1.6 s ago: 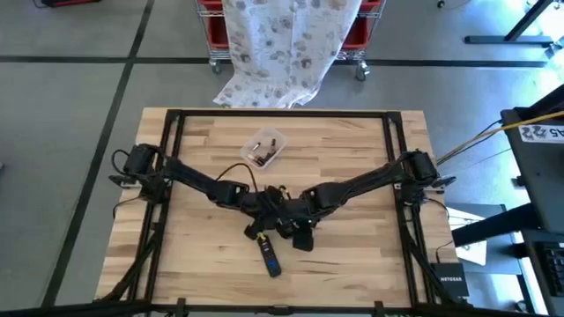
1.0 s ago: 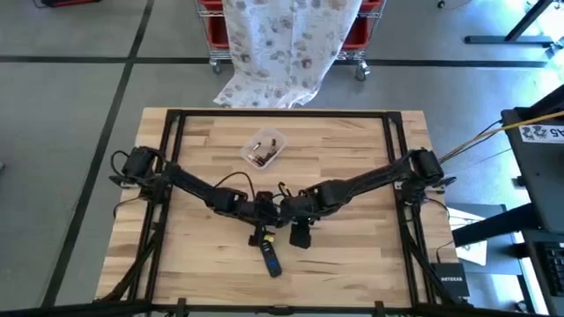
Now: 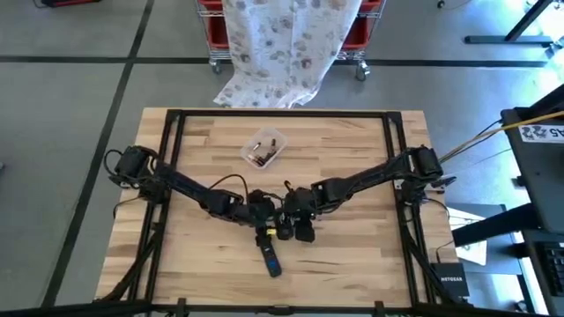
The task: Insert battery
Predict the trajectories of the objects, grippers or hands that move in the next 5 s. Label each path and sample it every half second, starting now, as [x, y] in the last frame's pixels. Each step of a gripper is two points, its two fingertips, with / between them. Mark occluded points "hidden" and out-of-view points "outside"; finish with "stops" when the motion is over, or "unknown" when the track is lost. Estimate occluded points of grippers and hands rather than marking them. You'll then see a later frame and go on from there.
right gripper: [280, 222]/[279, 213] [283, 213]/[282, 205] [286, 204]/[284, 196] [284, 207]/[282, 198] [280, 214]/[277, 205] [285, 211]/[283, 199] [294, 208]/[292, 195] [303, 206]/[299, 197] [301, 210]/[298, 201] [294, 217]/[291, 208] [289, 221]/[287, 212]

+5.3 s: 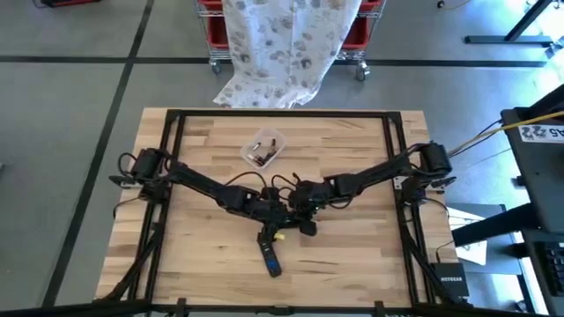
black computer mouse: [288, 218] [288, 218] [288, 218] [288, 218] [291, 218] [294, 217] [291, 215] [292, 214] [298, 214] stops
left gripper: [285, 237]/[290, 222] [286, 237]/[291, 222] [287, 237]/[291, 222] [288, 238]/[292, 222] [292, 238]/[295, 221] [296, 245]/[300, 222] [296, 240]/[299, 218] [296, 234]/[298, 215] [303, 218]/[302, 205] [302, 205]/[302, 197] [292, 201]/[296, 194]
right gripper: [288, 220]/[285, 211] [287, 220]/[285, 211] [289, 220]/[286, 211] [290, 220]/[287, 211] [294, 217]/[291, 206] [301, 211]/[295, 198] [302, 212]/[297, 200] [302, 219]/[299, 207] [307, 217]/[304, 206] [313, 218]/[310, 205] [315, 219]/[312, 207]

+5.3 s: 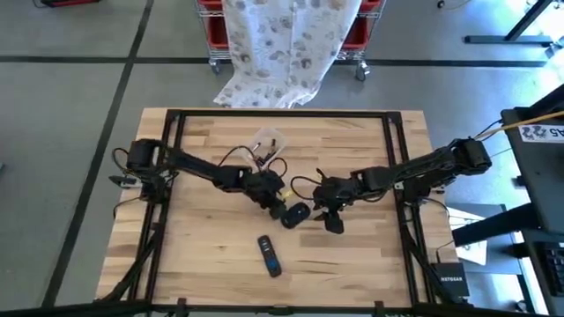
black computer mouse: [295, 216] [297, 215] [296, 191] [310, 185] [328, 183] [346, 180] stops
black remote control: [270, 256] [270, 256] [270, 256] [270, 256] [270, 256] [270, 256] [270, 256] [271, 254] [278, 240] [285, 226] [287, 223]
left gripper: [285, 200]/[292, 192] [294, 215]/[294, 208] [303, 191]/[304, 181] [290, 217]/[288, 209] [271, 256]/[266, 250] [253, 295]/[243, 291] [257, 279]/[245, 284] [263, 263]/[250, 274] [276, 242]/[267, 251] [288, 221]/[283, 229] [291, 217]/[288, 221]
right gripper: [314, 219]/[313, 209] [319, 220]/[319, 210] [322, 211]/[323, 200] [319, 215]/[320, 206] [315, 224]/[317, 216] [310, 232]/[313, 225] [310, 232]/[313, 225] [310, 232]/[313, 225] [311, 232]/[314, 225] [312, 233]/[314, 225] [305, 231]/[308, 223]

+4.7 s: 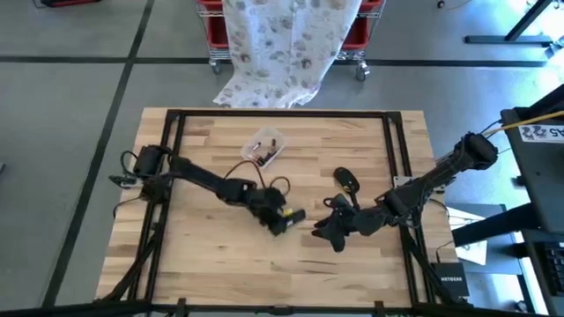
black battery cover with white label: [295, 218] [290, 225] [285, 231] [282, 235] [285, 231] [285, 232] [285, 231] [285, 229] hidden hidden hidden
left gripper: [293, 213]/[290, 220] [290, 220]/[287, 221] [287, 227]/[284, 222] [283, 233]/[281, 223] [276, 236]/[279, 222] [272, 237]/[280, 223] [275, 239]/[281, 226] [270, 248]/[275, 228] [269, 249]/[273, 230] [269, 248]/[272, 233] [269, 248]/[271, 236]
right gripper: [312, 233]/[315, 225] [301, 230]/[303, 221] [290, 226]/[291, 217] [279, 222]/[279, 213] [279, 227]/[276, 218] [286, 239]/[286, 227] [288, 237]/[288, 226] [286, 232]/[286, 222] [277, 228]/[276, 218] [282, 233]/[281, 224] [288, 238]/[287, 229]

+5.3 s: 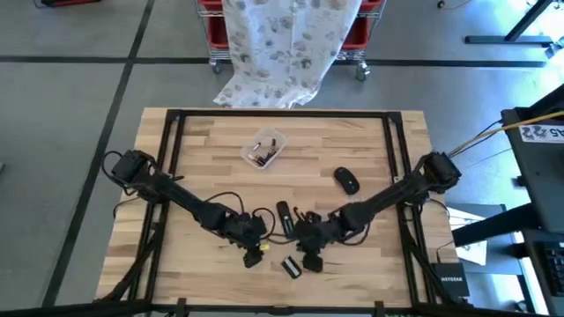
black remote control: [285, 220] [285, 220] [284, 220] [274, 226] stops
left gripper: [269, 247]/[271, 238] [260, 246]/[259, 237] [252, 245]/[248, 237] [252, 244]/[247, 236] [249, 238]/[245, 232] [260, 202]/[257, 197] [253, 146]/[254, 156] [255, 144]/[257, 155] [258, 142]/[260, 154] [259, 142]/[263, 154] [263, 141]/[269, 153]
right gripper: [291, 241]/[290, 232] [284, 229]/[283, 220] [277, 217]/[277, 207] [260, 227]/[256, 216] [278, 177]/[278, 167] [275, 148]/[273, 141] [267, 159]/[268, 151] [276, 160]/[276, 152] [285, 161]/[283, 153] [296, 169]/[292, 154] [297, 170]/[294, 158]

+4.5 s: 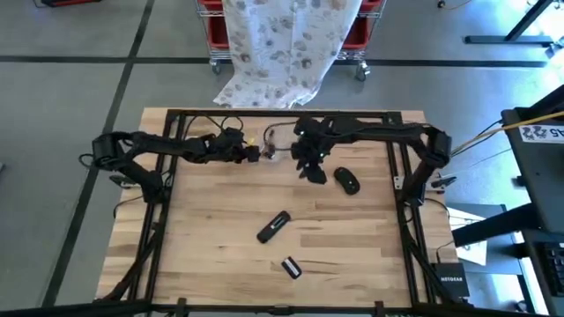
clear plastic tub of batteries: [269, 145] [268, 143] [267, 143] [268, 144] [268, 144] [270, 135] [273, 132] [275, 133] [276, 133] [282, 132] [284, 142]
left gripper: [259, 142]/[263, 154] [263, 141]/[269, 153] [264, 140]/[271, 152] [263, 138]/[271, 152] [261, 138]/[271, 152] [266, 136]/[276, 150] [266, 131]/[273, 140] [263, 124]/[261, 133] [267, 124]/[263, 133] [272, 119]/[271, 132] [280, 136]/[275, 148]
right gripper: [296, 169]/[292, 154] [297, 170]/[294, 158] [296, 177]/[294, 167] [291, 169]/[290, 160] [291, 167]/[290, 158] [294, 170]/[293, 160] [299, 174]/[298, 166] [299, 183]/[299, 174] [300, 184]/[300, 175] [298, 178]/[299, 169] [296, 172]/[297, 162]

